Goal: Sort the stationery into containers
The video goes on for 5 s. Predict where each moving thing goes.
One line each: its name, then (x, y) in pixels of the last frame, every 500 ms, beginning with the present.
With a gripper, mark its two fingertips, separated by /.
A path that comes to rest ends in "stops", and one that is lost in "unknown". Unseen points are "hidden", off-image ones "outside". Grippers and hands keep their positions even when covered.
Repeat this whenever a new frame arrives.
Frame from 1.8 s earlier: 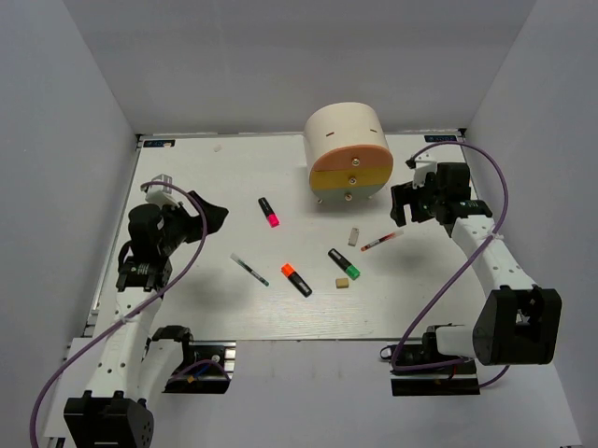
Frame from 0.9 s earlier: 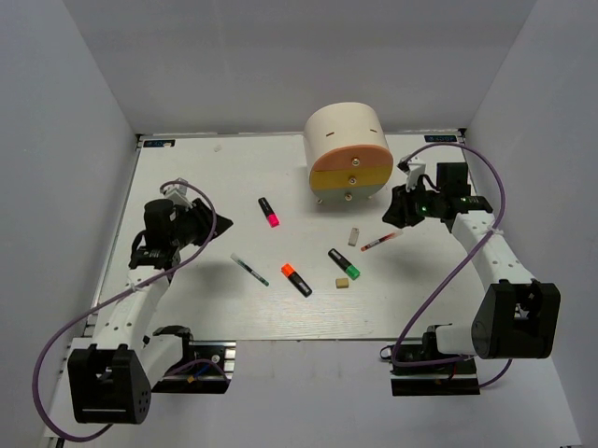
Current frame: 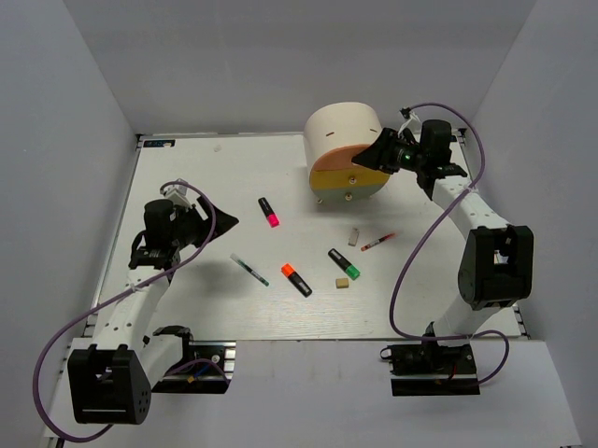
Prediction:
pink highlighter: (268, 212) (268, 212) (268, 212) (268, 212) (268, 212) (268, 212) (267, 212) (266, 215) (291, 173) (320, 134) (341, 136)
robot's left gripper: (220, 229)/(237, 220) (220, 229)/(236, 219) (223, 231)/(238, 221) (235, 231)/(249, 220) (253, 209)/(269, 198) (264, 208)/(279, 201) (259, 216)/(274, 210) (263, 218)/(271, 215) (275, 158)/(283, 158) (318, 134)/(325, 140) (340, 133)/(346, 140)
robot's right gripper: (352, 159)/(361, 161) (351, 158)/(357, 161) (352, 163)/(355, 164) (354, 176)/(358, 178) (350, 184)/(361, 190) (361, 205)/(367, 207) (368, 211)/(375, 213) (371, 210)/(380, 212) (374, 220)/(374, 220) (375, 232)/(375, 232) (375, 236)/(375, 236)

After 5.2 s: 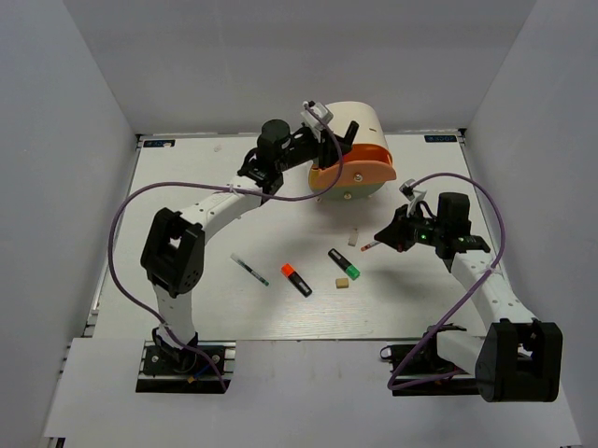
green highlighter: (344, 264) (344, 264) (344, 264) (345, 263) (344, 257) (339, 227) (339, 164) (348, 142) (352, 149) hidden hidden
robot's left gripper: (345, 141)/(350, 147) (342, 132)/(357, 147) (283, 153)/(300, 154) (260, 253)/(279, 238) (273, 260)/(292, 242) (279, 273)/(300, 259) (280, 280)/(303, 266) (284, 282)/(306, 268) (285, 285)/(307, 272) (285, 288)/(307, 275) (298, 283)/(306, 279)
robot's right gripper: (375, 236)/(375, 236) (371, 240)/(378, 234) (353, 264)/(358, 253) (339, 262)/(349, 247) (342, 262)/(347, 256) (333, 234)/(337, 226) (330, 169)/(335, 160) (345, 139)/(350, 131) (348, 146)/(352, 137) (350, 151)/(357, 137) (357, 164)/(374, 138)

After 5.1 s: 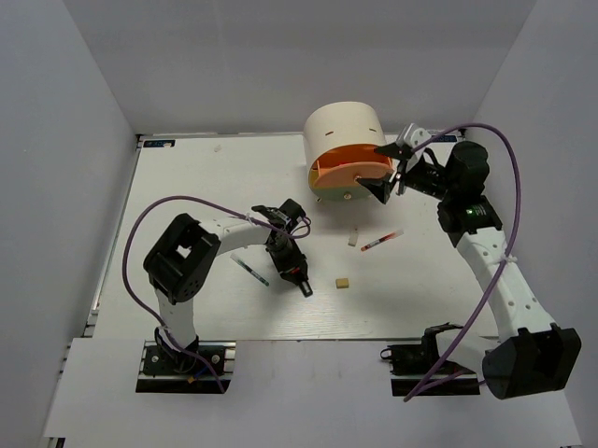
orange highlighter: (300, 280) (305, 241) (323, 167) (339, 133) (348, 143) (354, 160) (359, 154) hidden hidden hidden hidden
robot's left gripper: (298, 283)/(306, 279) (303, 244)/(311, 240) (320, 168)/(327, 167) (337, 134)/(345, 133) (340, 144)/(355, 143) (322, 140)/(350, 137) (263, 218)/(287, 206) (248, 264)/(268, 243) (247, 279)/(268, 258) (249, 284)/(270, 263) (249, 283)/(271, 263)
robot's right gripper: (357, 177)/(373, 150) (355, 251)/(360, 234) (363, 268)/(364, 267) (364, 267)/(364, 267) (361, 266)/(367, 260) (358, 214)/(360, 213) (360, 176)/(362, 176) (361, 165)/(363, 164) (359, 163)/(364, 162) (358, 166)/(364, 165) (353, 181)/(361, 182)

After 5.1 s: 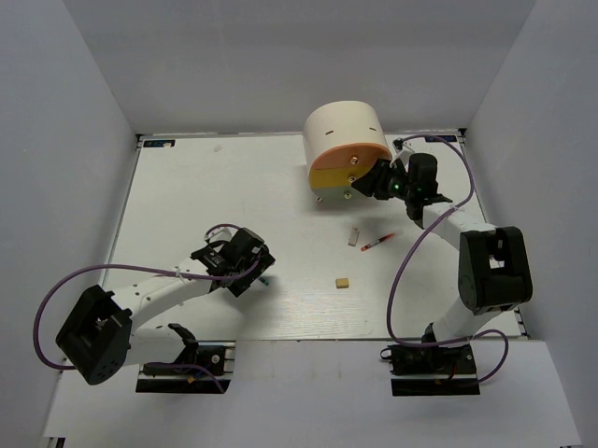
green pen: (249, 270) (249, 270) (249, 270) (249, 270) (249, 270) (249, 270) (250, 270) (261, 254) (293, 207) (335, 177) (340, 172)
robot's left gripper: (249, 283)/(271, 263) (249, 283)/(270, 263) (249, 284)/(270, 263) (249, 284)/(271, 264) (250, 286)/(272, 265) (254, 279)/(270, 264) (253, 282)/(266, 271) (261, 276)/(263, 275) (295, 217)/(297, 217) (330, 184)/(331, 185) (329, 179)/(331, 183)
robot's right gripper: (353, 183)/(361, 185) (352, 180)/(360, 185) (350, 178)/(357, 184) (347, 178)/(350, 181) (351, 192)/(354, 195) (352, 200)/(356, 206) (351, 213)/(359, 225) (351, 212)/(365, 220) (375, 217)/(375, 217) (372, 235)/(372, 235) (377, 234)/(378, 233)

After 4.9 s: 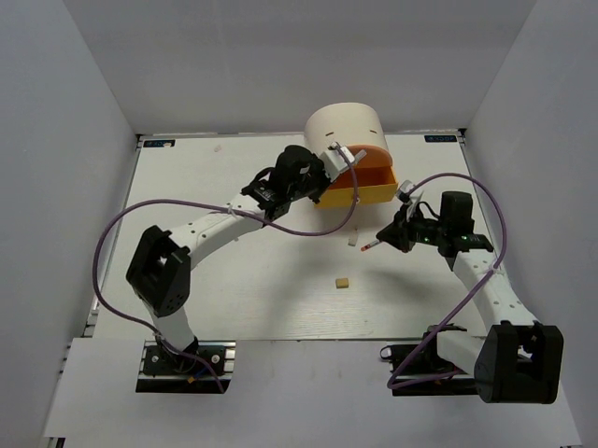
red pen: (381, 241) (381, 241) (381, 241) (381, 241) (382, 241) (376, 241) (366, 224) (357, 197) hidden hidden hidden
robot's left gripper: (332, 178)/(333, 180) (328, 155)/(342, 172) (288, 165)/(316, 179) (261, 237)/(287, 240) (265, 244)/(290, 245) (267, 247)/(292, 248) (271, 251)/(296, 252) (278, 254)/(302, 256) (294, 251)/(318, 253) (315, 256)/(320, 257) (315, 256)/(335, 263)
robot's right gripper: (377, 234)/(377, 234) (379, 237)/(385, 227) (385, 251)/(382, 236) (391, 247)/(386, 233) (391, 242)/(386, 232) (390, 251)/(390, 249) (375, 192)/(375, 190) (369, 164)/(369, 162) (366, 171)/(367, 165) (364, 203)/(364, 203) (364, 201)/(364, 201)

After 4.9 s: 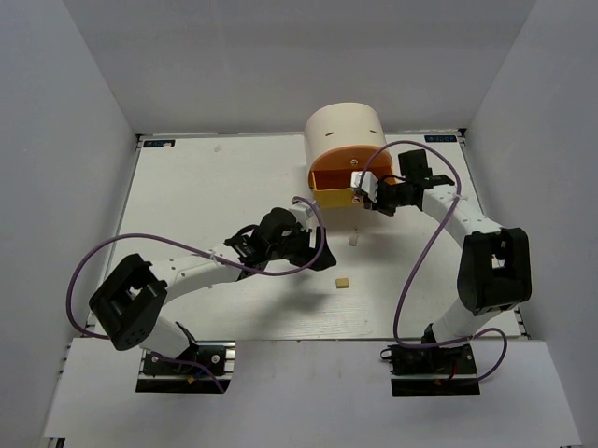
robot's left gripper: (316, 255)/(336, 261) (314, 257)/(335, 264) (314, 255)/(338, 260) (322, 262)/(344, 269) (317, 270)/(340, 279) (311, 272)/(335, 280) (311, 272)/(335, 280) (311, 272)/(336, 280) (323, 272)/(348, 282) (331, 273)/(354, 284) (336, 279)/(356, 287)
robot's right gripper: (365, 207)/(365, 207) (365, 180)/(365, 180) (362, 183)/(363, 181) (358, 214)/(364, 208) (349, 211)/(360, 215) (348, 196)/(355, 204) (344, 192)/(349, 199) (344, 196)/(346, 199) (346, 211)/(349, 215) (346, 210)/(355, 222) (364, 219)/(373, 230)

